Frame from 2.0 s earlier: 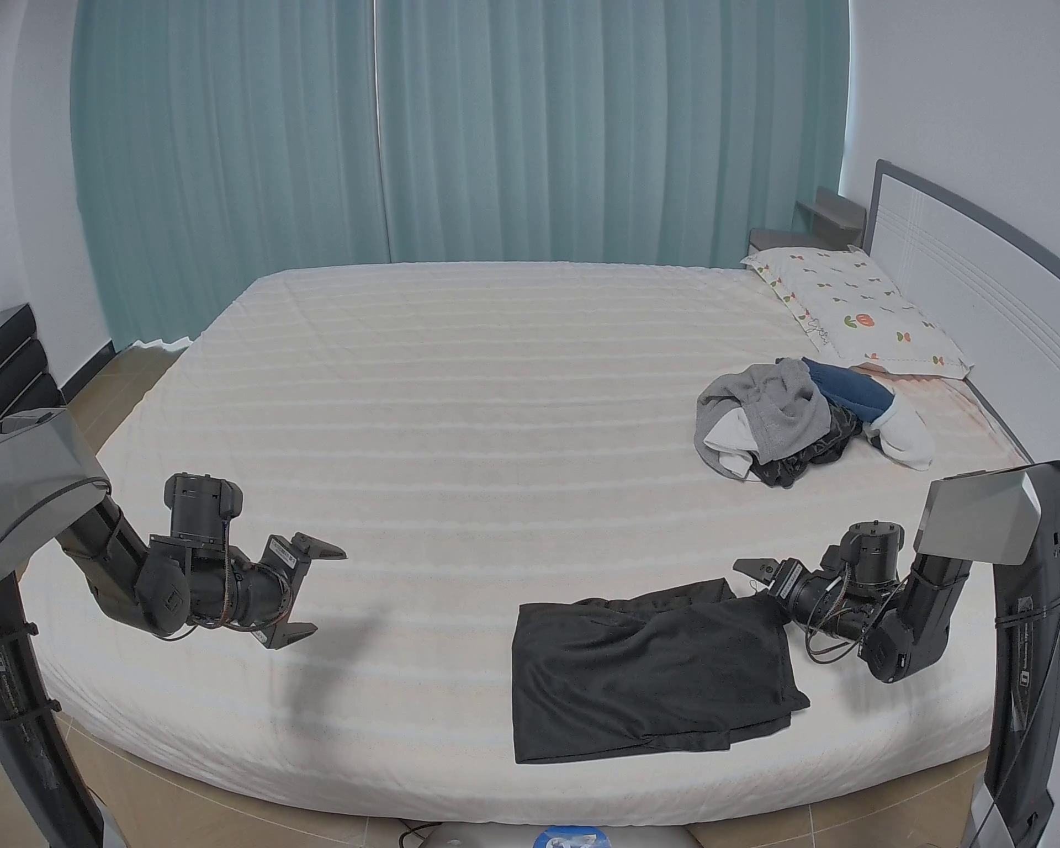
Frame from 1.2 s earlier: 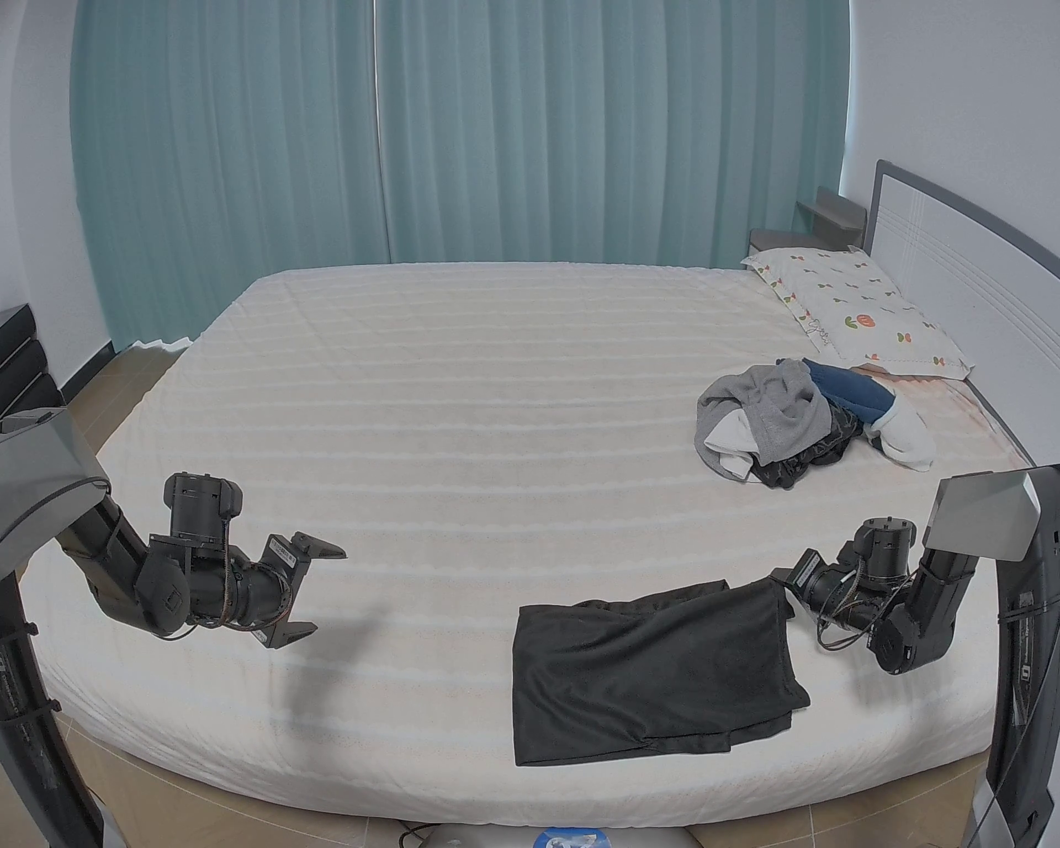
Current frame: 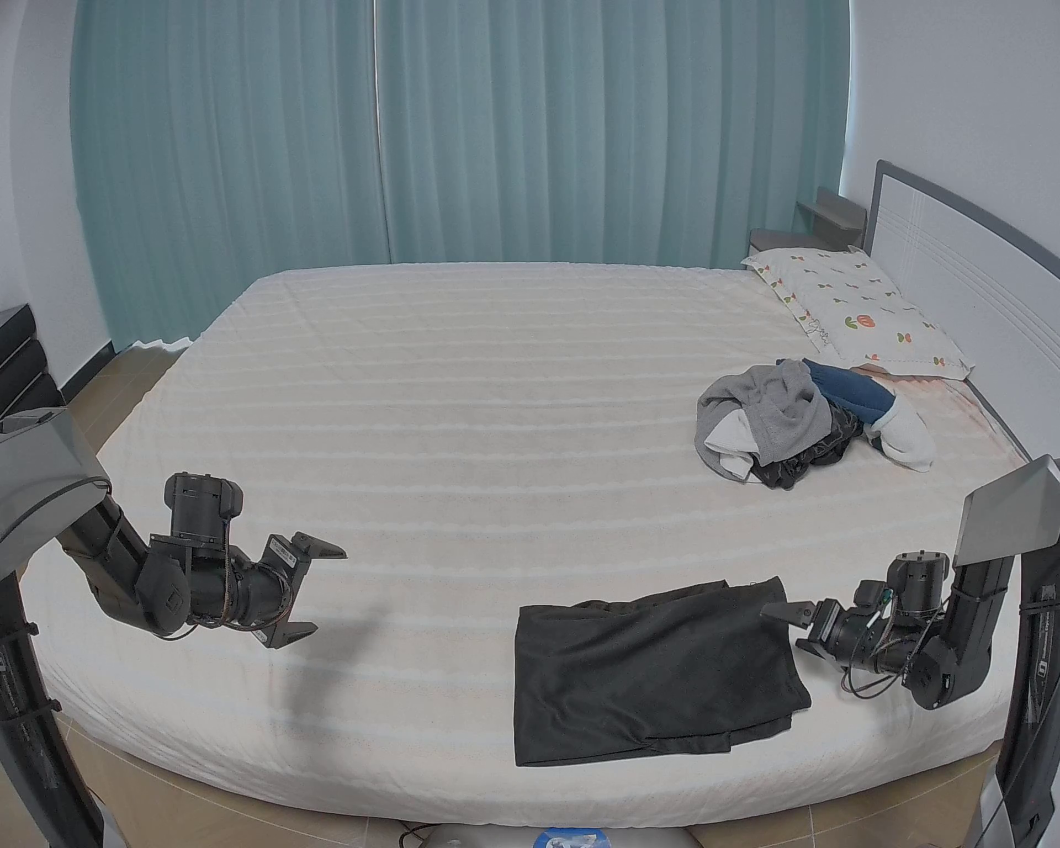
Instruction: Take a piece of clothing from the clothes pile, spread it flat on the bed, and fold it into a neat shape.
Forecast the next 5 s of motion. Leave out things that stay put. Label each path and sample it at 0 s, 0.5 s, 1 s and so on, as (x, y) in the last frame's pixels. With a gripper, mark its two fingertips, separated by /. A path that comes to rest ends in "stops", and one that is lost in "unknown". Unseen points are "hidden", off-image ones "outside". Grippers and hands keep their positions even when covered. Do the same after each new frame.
black folded trousers: (658, 676) (654, 657) (654, 650) (659, 651) (662, 651) (662, 651) (662, 651) (663, 651) (664, 649) (664, 647) (662, 637)
robot's right gripper: (768, 601)/(800, 633) (760, 641)/(797, 663) (785, 668)/(787, 669) (802, 675)/(805, 676) (801, 673)/(817, 675) (783, 588)/(820, 615) (753, 546)/(786, 583) (770, 559)/(772, 561) (784, 552)/(785, 554) (787, 512)/(807, 560) (807, 493)/(818, 546)

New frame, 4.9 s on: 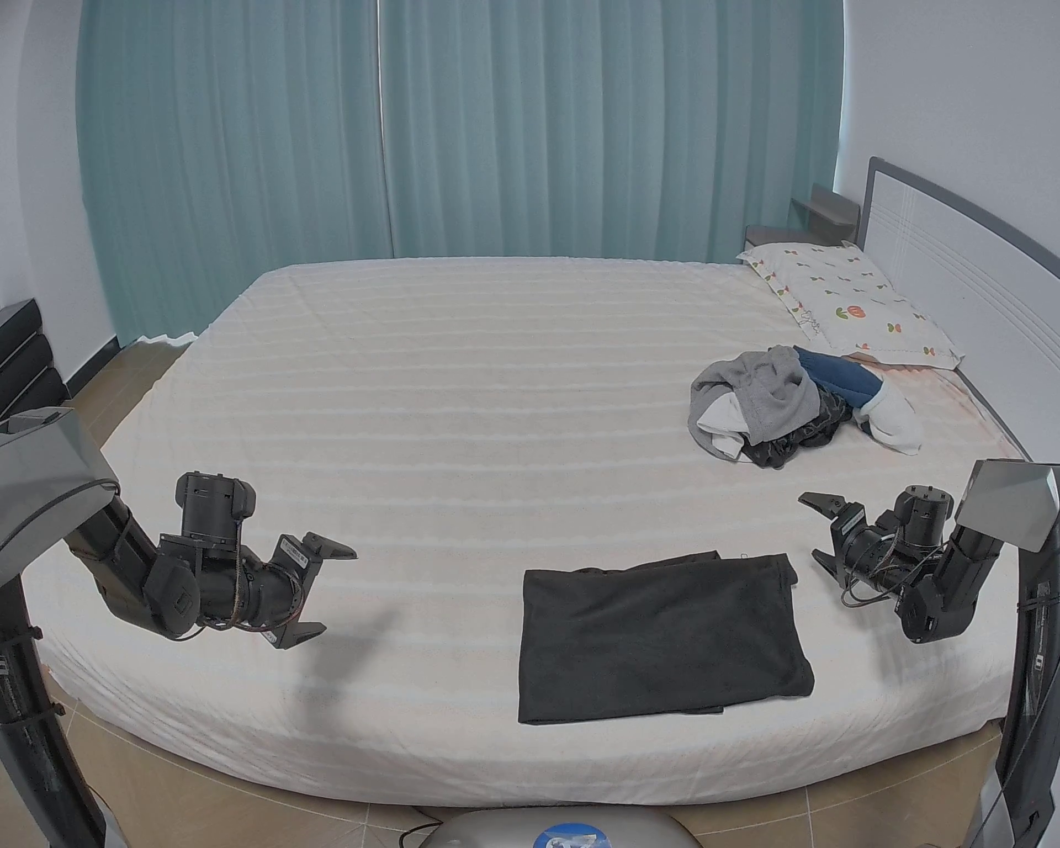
black folded trousers: (662, 639) (659, 626) (620, 627) (550, 631) (510, 639) stops
robot's left gripper: (323, 623)/(352, 554) (333, 617)/(360, 545) (347, 610)/(374, 538) (351, 611)/(379, 539) (346, 611)/(380, 544) (357, 607)/(410, 567) (361, 625)/(414, 592) (381, 618)/(389, 613) (379, 618)/(383, 616) (374, 617)/(378, 614) (370, 614)/(374, 611)

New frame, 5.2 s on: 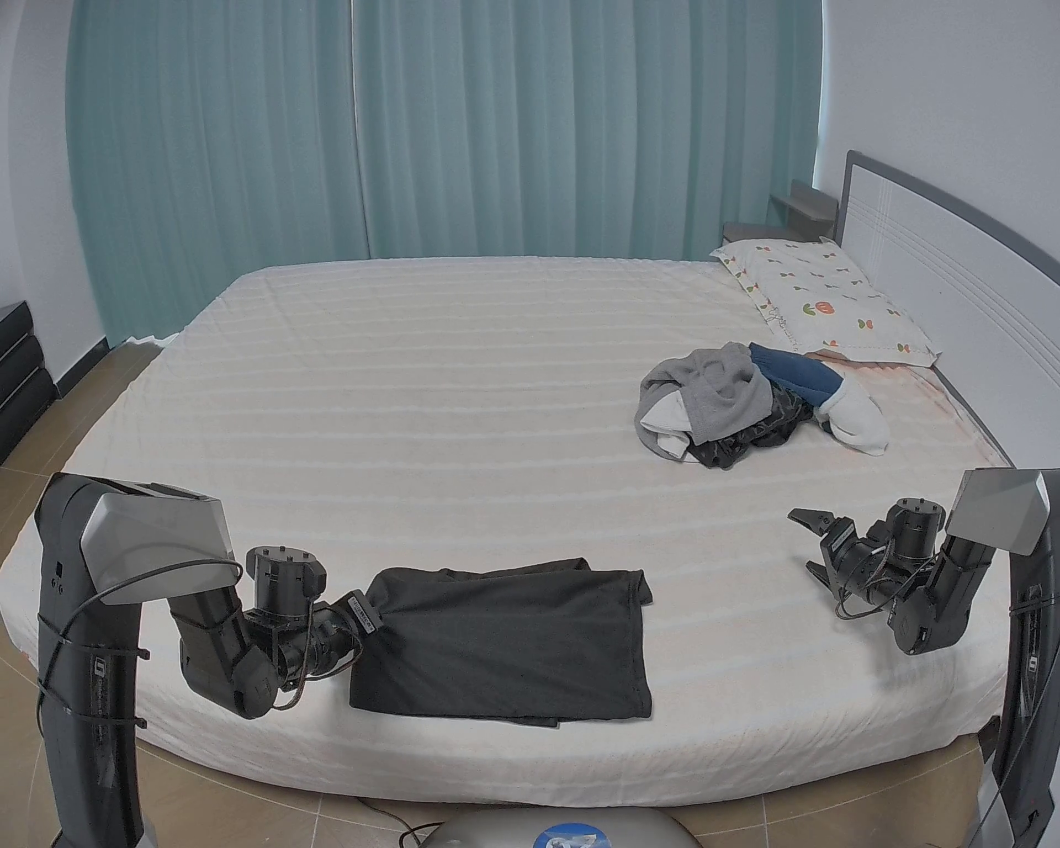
robot's left gripper: (369, 614)/(373, 611) (367, 614)/(371, 611) (365, 617)/(370, 614) (354, 631)/(384, 610) (316, 610)/(358, 562) (261, 574)/(309, 531) (147, 522)/(200, 483) (56, 565)/(118, 559) outside/(18, 678) outside/(23, 735) (10, 676)/(72, 708)
robot's right gripper: (795, 508)/(811, 557) (795, 508)/(811, 557) (795, 508)/(811, 557) (795, 508)/(811, 557) (806, 495)/(823, 544) (849, 528)/(886, 557) (941, 510)/(982, 528) (991, 606)/(1035, 591) (1013, 696)/outside (994, 715)/(1057, 662) (985, 724)/(1044, 679)

